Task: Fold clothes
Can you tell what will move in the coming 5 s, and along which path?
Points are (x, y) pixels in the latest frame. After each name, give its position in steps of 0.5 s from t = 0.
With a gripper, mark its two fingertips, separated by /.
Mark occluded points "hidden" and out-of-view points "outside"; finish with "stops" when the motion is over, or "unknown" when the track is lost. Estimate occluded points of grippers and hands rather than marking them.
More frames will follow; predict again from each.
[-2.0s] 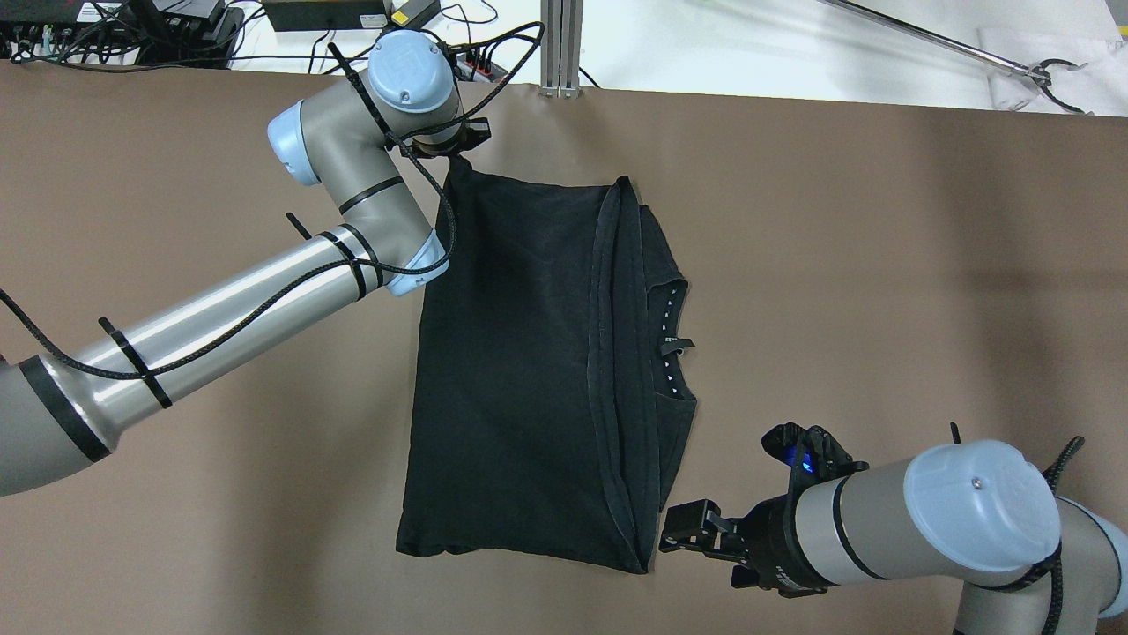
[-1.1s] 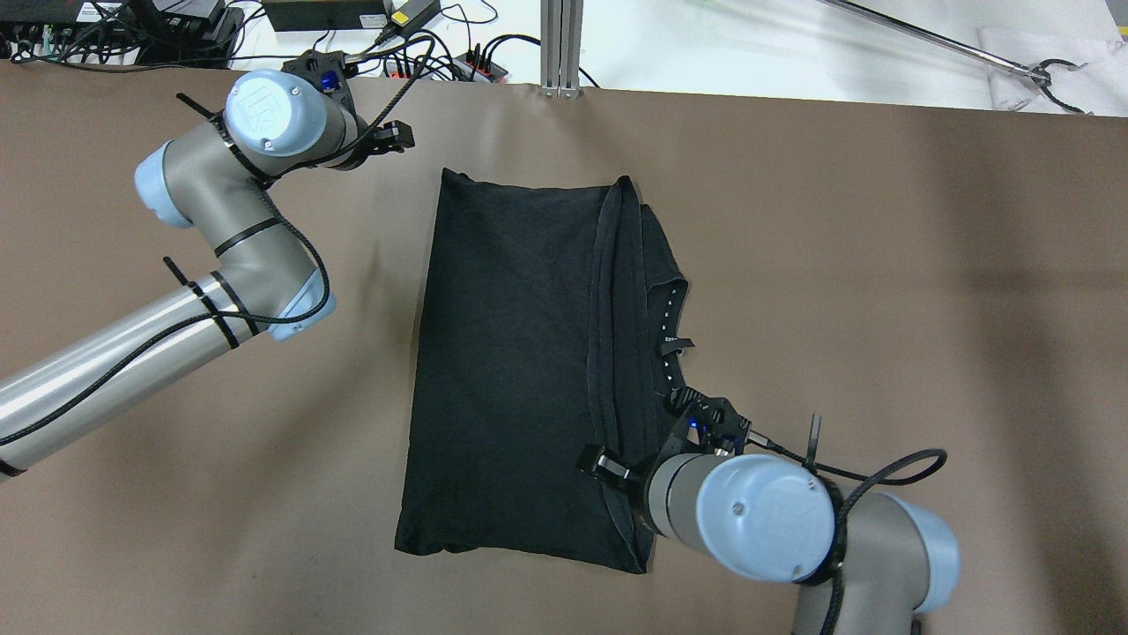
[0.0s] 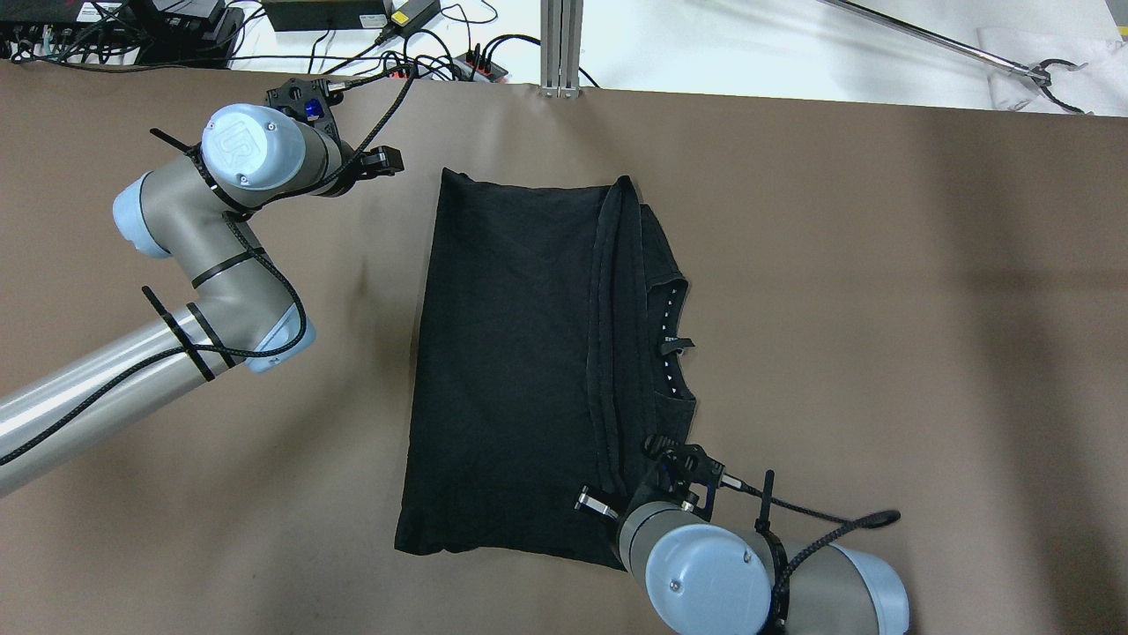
black T-shirt: (538, 370) (538, 370) (538, 370) (538, 370) (549, 387) (570, 417) stops
robot's left gripper: (336, 182)/(391, 170) (339, 189)/(394, 177) (338, 191)/(393, 179) (336, 193)/(391, 181) (341, 192)/(396, 180) (343, 191)/(398, 178) (340, 193)/(395, 180) (338, 194)/(393, 181) (338, 192)/(393, 180) (350, 199)/(405, 186) (355, 201)/(410, 189)
robot's right gripper: (597, 500)/(638, 520) (595, 523)/(632, 511) (607, 524)/(628, 514) (622, 518)/(622, 518) (661, 499)/(661, 499) (683, 597)/(683, 597) (684, 576)/(704, 575) (637, 537)/(692, 575) (643, 537)/(678, 584) (661, 549)/(695, 592) (665, 558)/(695, 595)

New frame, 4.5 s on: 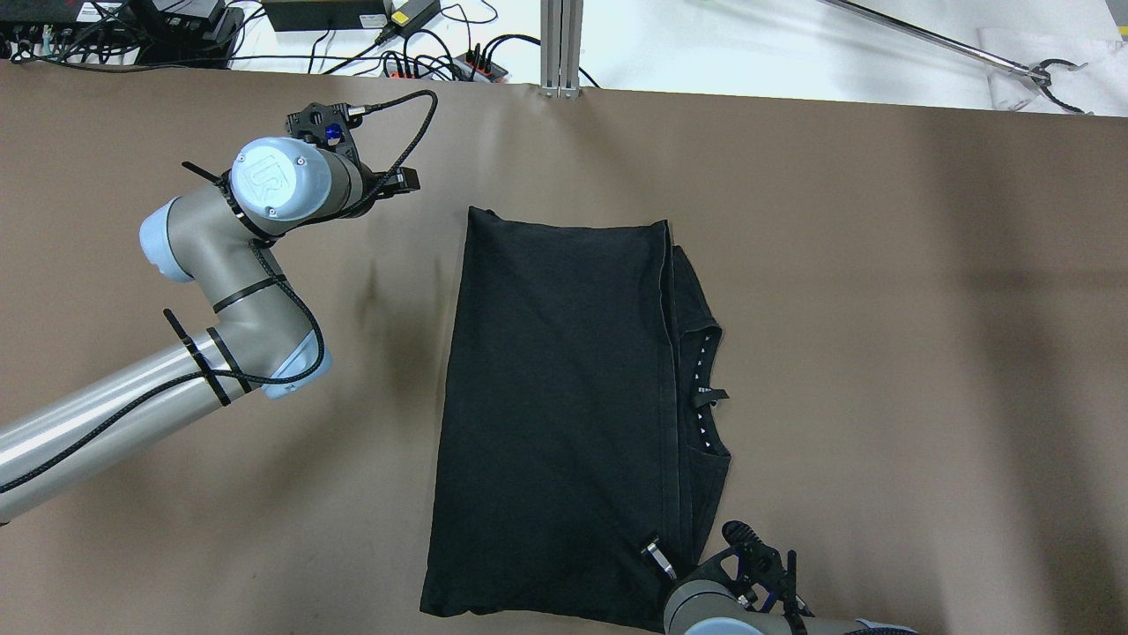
robot's left gripper: (351, 199)/(406, 187) (355, 201)/(410, 189) (350, 205)/(405, 193) (354, 208)/(408, 192) (375, 304)/(424, 272) (397, 463)/(445, 427) (407, 549)/(452, 517) (416, 582)/(451, 557) (418, 596)/(449, 573) (431, 587)/(433, 585) (434, 583)/(435, 583)
robot's right gripper: (662, 550)/(696, 594) (666, 559)/(694, 593) (669, 558)/(670, 559) (662, 560)/(663, 561) (666, 581)/(668, 582) (670, 587)/(671, 588) (671, 588)/(672, 589) (669, 589)/(671, 590) (669, 588)/(670, 589) (668, 588)/(670, 590) (663, 577)/(664, 579)

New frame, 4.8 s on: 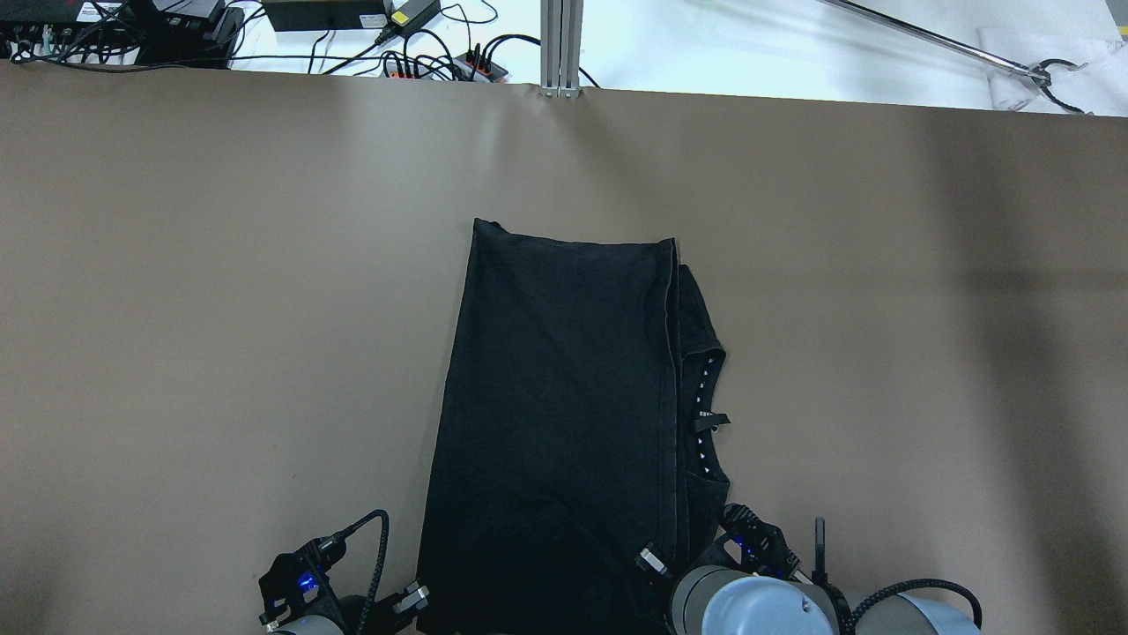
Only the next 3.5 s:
black T-shirt: (569, 441) (575, 391) (581, 347) (580, 304) stops
robot's left gripper: (429, 593)/(430, 592) (445, 495)/(446, 494) (475, 294)/(476, 293) (484, 198)/(491, 193) (440, 160)/(479, 132) (398, 137)/(447, 108) (198, 102)/(262, 106) outside
robot's right gripper: (667, 587)/(668, 589) (677, 498)/(678, 499) (681, 341)/(682, 342) (679, 228)/(687, 234) (687, 160)/(735, 183) (710, 177)/(765, 196) (861, 184)/(921, 173) (1071, 161)/outside

